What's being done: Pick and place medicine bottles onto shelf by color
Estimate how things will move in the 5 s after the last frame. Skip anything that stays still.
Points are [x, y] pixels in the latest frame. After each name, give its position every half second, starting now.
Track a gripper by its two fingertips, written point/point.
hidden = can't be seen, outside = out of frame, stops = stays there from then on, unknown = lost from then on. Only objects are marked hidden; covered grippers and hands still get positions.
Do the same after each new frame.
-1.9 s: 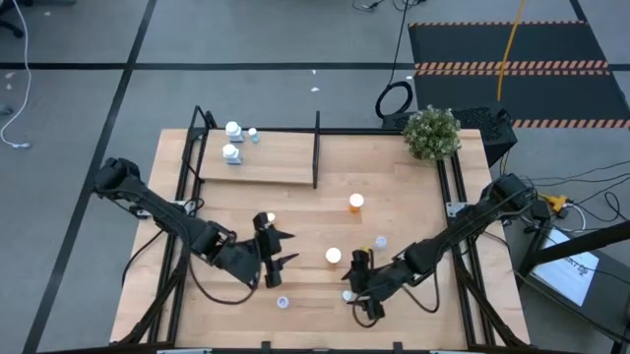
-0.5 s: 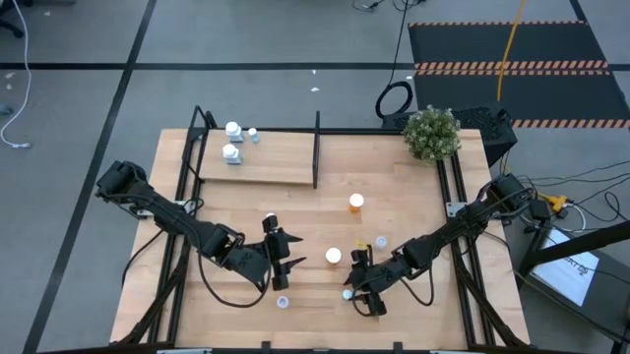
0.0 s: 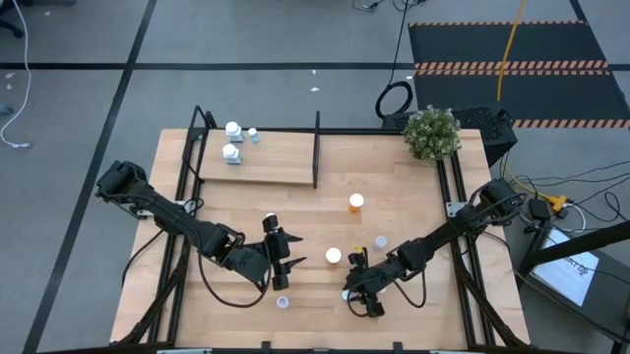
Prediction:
small blue bottle with white cap: [346, 295] [345, 294] [345, 295] [345, 287] [344, 271] [344, 255] [342, 248] [340, 247] stops
robot's left gripper: [303, 240]/[307, 257] [305, 240]/[308, 258] [305, 240]/[309, 258] [306, 240]/[309, 258] [320, 254]/[323, 272] [333, 250]/[336, 267] [341, 240]/[344, 256] [342, 244]/[343, 252] stops
robot's right gripper: [347, 301]/[344, 291] [343, 299]/[341, 291] [345, 303]/[342, 294] [344, 302]/[341, 293] [344, 296]/[341, 288] [345, 259]/[343, 250] [342, 251]/[340, 241] [340, 252]/[339, 242] [342, 260]/[339, 240] [338, 258]/[335, 241] [334, 254]/[332, 243]

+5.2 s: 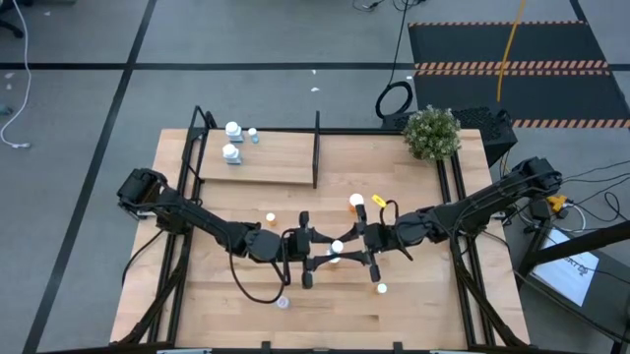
small blue bottle with white cap: [335, 249] [334, 250] [334, 249] [334, 250] [332, 247] [331, 239] [328, 238] [325, 238] stops
robot's left gripper: [340, 242]/[341, 255] [330, 238]/[332, 263] [336, 246]/[338, 265] [344, 238]/[347, 256] [344, 244]/[346, 251] [338, 237]/[340, 245] [337, 233]/[338, 240] [337, 233]/[338, 241] [337, 233]/[338, 242] [330, 233]/[333, 253] [318, 224]/[322, 249]
robot's right gripper: [333, 255]/[332, 245] [334, 255]/[332, 245] [333, 253]/[332, 242] [334, 253]/[332, 243] [334, 253]/[332, 242] [334, 255]/[332, 238] [327, 248]/[326, 234] [327, 242]/[326, 231] stops

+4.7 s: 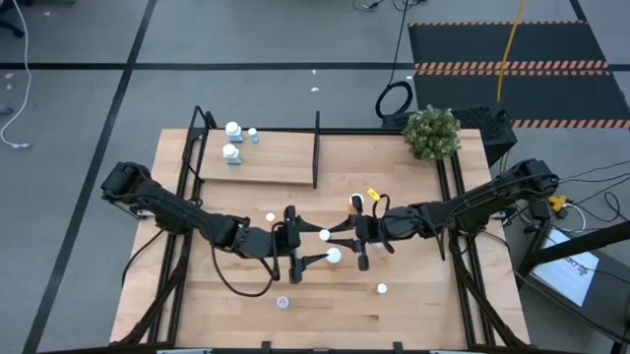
small blue bottle with white cap: [324, 236] [324, 233] [324, 230] [324, 227] [323, 227] [323, 226] [323, 226] [322, 226] [300, 205] [283, 189] hidden
robot's left gripper: [325, 230]/[328, 255] [321, 223]/[325, 245] [325, 216]/[328, 239] [324, 216]/[327, 233] [325, 216]/[327, 231] [325, 219]/[326, 230] [325, 219]/[326, 230] [325, 220]/[326, 230] [309, 205]/[311, 215] [272, 169]/[278, 175] [254, 153]/[263, 155]
robot's right gripper: [327, 240]/[326, 233] [327, 237]/[326, 230] [326, 232]/[326, 225] [326, 231]/[326, 223] [326, 230]/[326, 223] [326, 230]/[326, 223] [325, 231]/[325, 222] [326, 234]/[326, 219] [338, 224]/[341, 202] stops

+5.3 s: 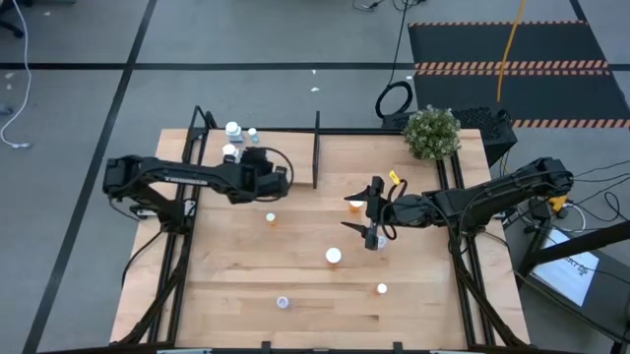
robot's left gripper: [256, 155]/[264, 157] [244, 156]/[252, 157] [246, 154]/[254, 155] [248, 153]/[256, 154] [248, 153]/[256, 154] [244, 151]/[258, 152] [244, 142]/[258, 144] [257, 150]/[268, 160] [269, 176]/[275, 190] stops
robot's right gripper: [341, 221]/[344, 199] [341, 223]/[344, 201] [341, 223]/[344, 201] [341, 223]/[344, 201] [341, 223]/[344, 201] [341, 223]/[344, 201] [341, 223]/[344, 201] [344, 227]/[348, 208] [354, 239]/[360, 221] [372, 277]/[373, 258] [385, 295]/[383, 275]

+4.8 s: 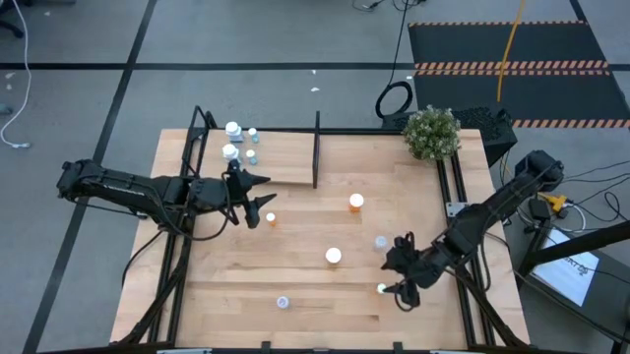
small orange bottle with white cap: [381, 289] [381, 289] [381, 289] [380, 289] [379, 287] [373, 274] [352, 230] [343, 182] [343, 145] [330, 134] [322, 135]
robot's left gripper: [271, 179]/[277, 194] [274, 179]/[280, 194] [283, 181]/[288, 196] [283, 181]/[288, 196] [283, 181]/[288, 196] [284, 180]/[289, 195] [284, 184]/[289, 199] [283, 169]/[290, 184] [282, 149]/[289, 164] [293, 141]/[299, 156] [304, 141]/[310, 156]
robot's right gripper: [383, 291]/[382, 271] [385, 298]/[382, 277] [381, 300]/[378, 282] [379, 295]/[377, 284] [379, 293]/[377, 285] [375, 283]/[373, 275] [352, 240]/[352, 231] [343, 184]/[345, 176] [343, 147]/[348, 140] [331, 137]/[335, 131] [322, 138]/[326, 131]

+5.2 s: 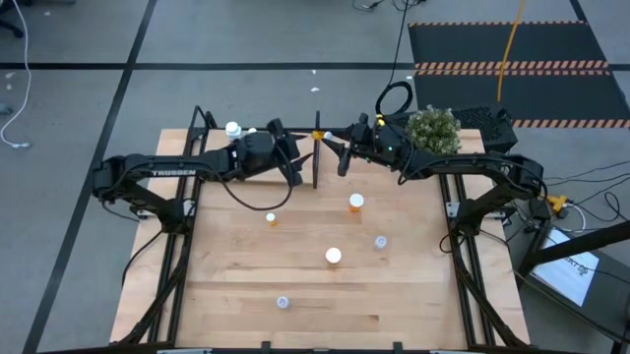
small orange bottle with white cap: [322, 136] [322, 136] [320, 138] [319, 141] [318, 142] [318, 142] [315, 134] [321, 143] [328, 148] stops
robot's left gripper: [307, 137]/[313, 152] [310, 134]/[317, 157] [316, 132]/[322, 150] [318, 134]/[322, 145] [319, 137]/[322, 145] [319, 137]/[321, 144] [315, 130]/[319, 137] [323, 143]/[323, 150] [331, 148]/[331, 156] stops
robot's right gripper: [322, 138]/[326, 131] [322, 139]/[326, 132] [321, 141]/[324, 134] [320, 144]/[323, 136] [320, 144]/[323, 136] [320, 144]/[323, 136] [318, 153]/[324, 133] [318, 156]/[323, 137] [318, 158]/[320, 146] stops

